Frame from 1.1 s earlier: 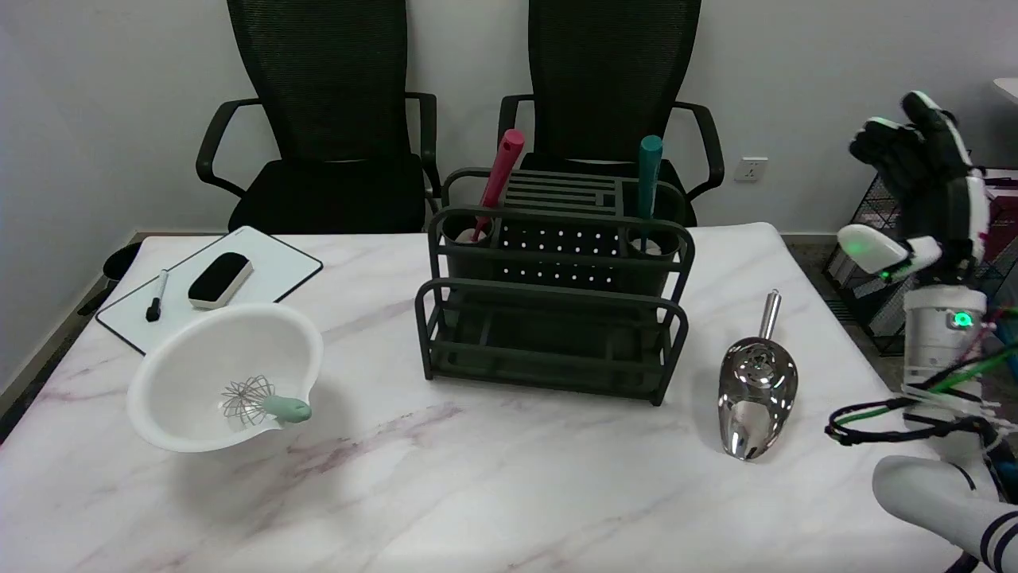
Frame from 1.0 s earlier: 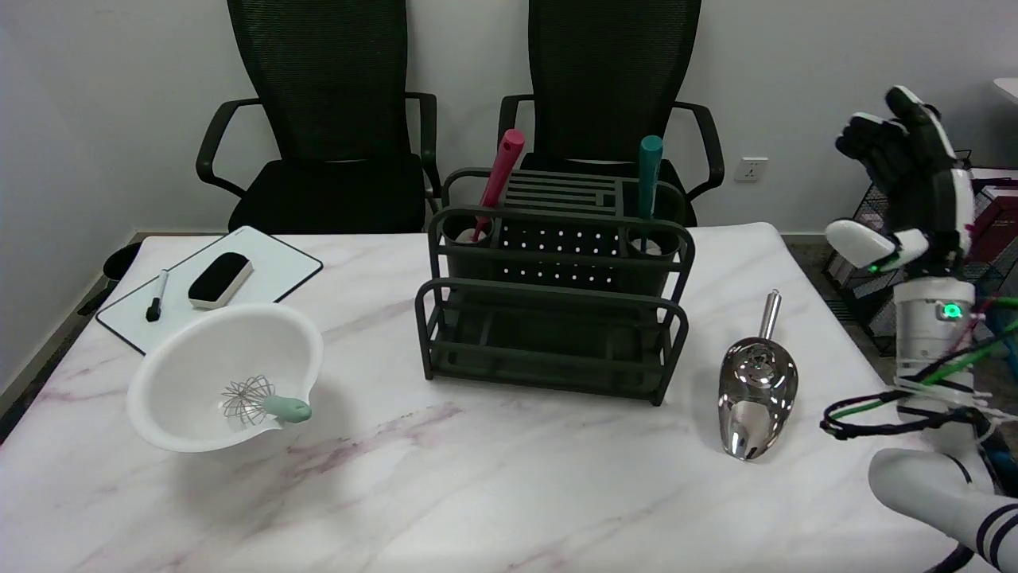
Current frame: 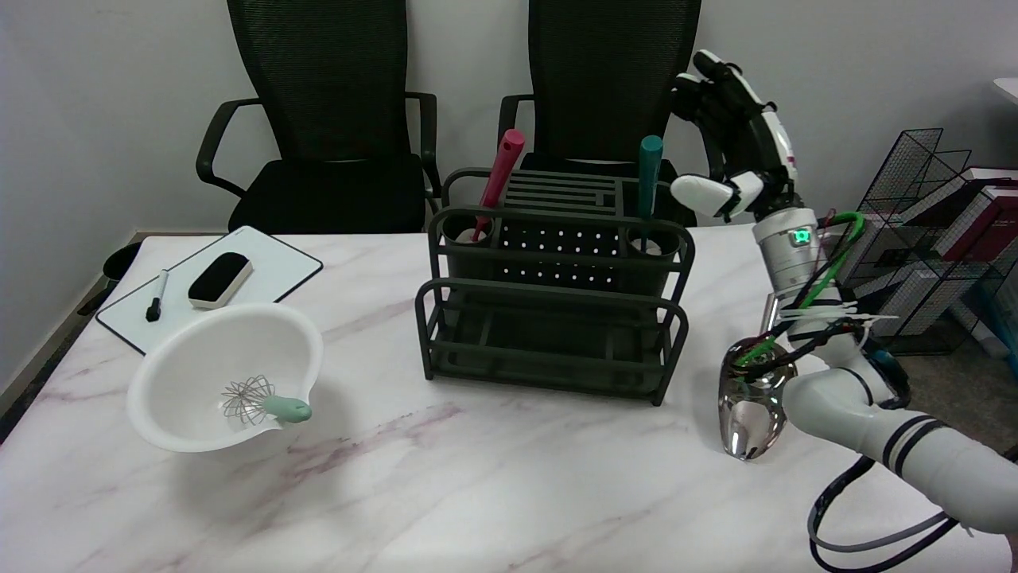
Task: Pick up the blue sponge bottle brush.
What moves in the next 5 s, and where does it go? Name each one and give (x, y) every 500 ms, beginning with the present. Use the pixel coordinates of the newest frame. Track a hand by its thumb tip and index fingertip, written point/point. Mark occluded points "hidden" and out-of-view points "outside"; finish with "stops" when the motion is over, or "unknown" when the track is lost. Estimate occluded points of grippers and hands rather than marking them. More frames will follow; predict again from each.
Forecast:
blue sponge bottle brush: (646, 215) (643, 215) (641, 215) (638, 215) (645, 213) (654, 209) (665, 195) (677, 179) (690, 164) (698, 161) (712, 137)
five-fingered robot hand: (673, 188)/(697, 57) (643, 188)/(659, 79) (612, 189)/(620, 101) (582, 189)/(582, 123) (599, 155)/(610, 141) (621, 131)/(635, 133) (640, 106)/(654, 118) (661, 80)/(668, 101) (683, 57)/(682, 88) (702, 48)/(697, 85) (725, 22)/(717, 55)

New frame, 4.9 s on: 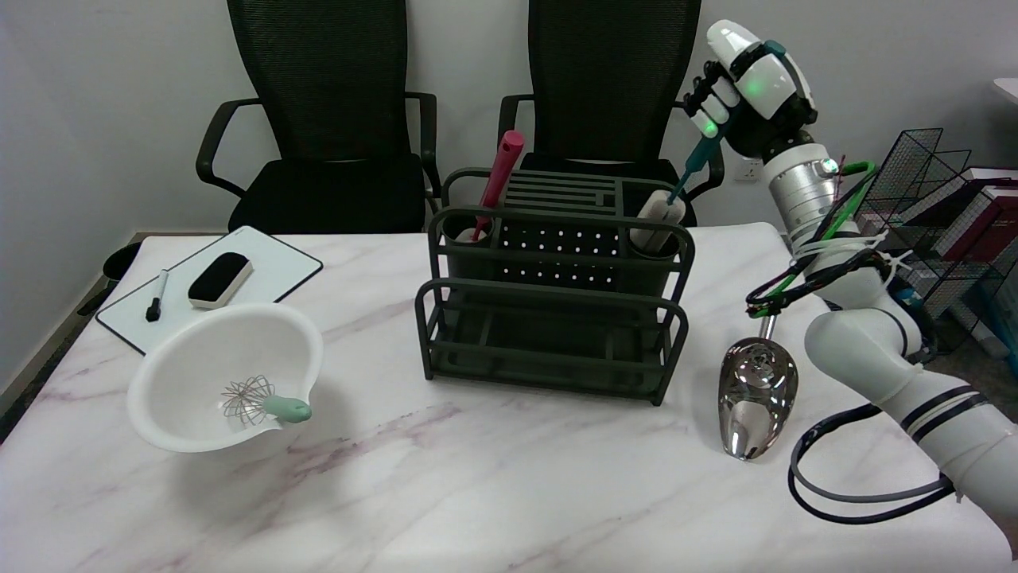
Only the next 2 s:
blue sponge bottle brush: (705, 150) (740, 86) (754, 51) (673, 132) (625, 180)
five-fingered robot hand: (714, 27)/(708, 68) (770, 0)/(754, 2) outside outside (668, 29)/(649, 80)

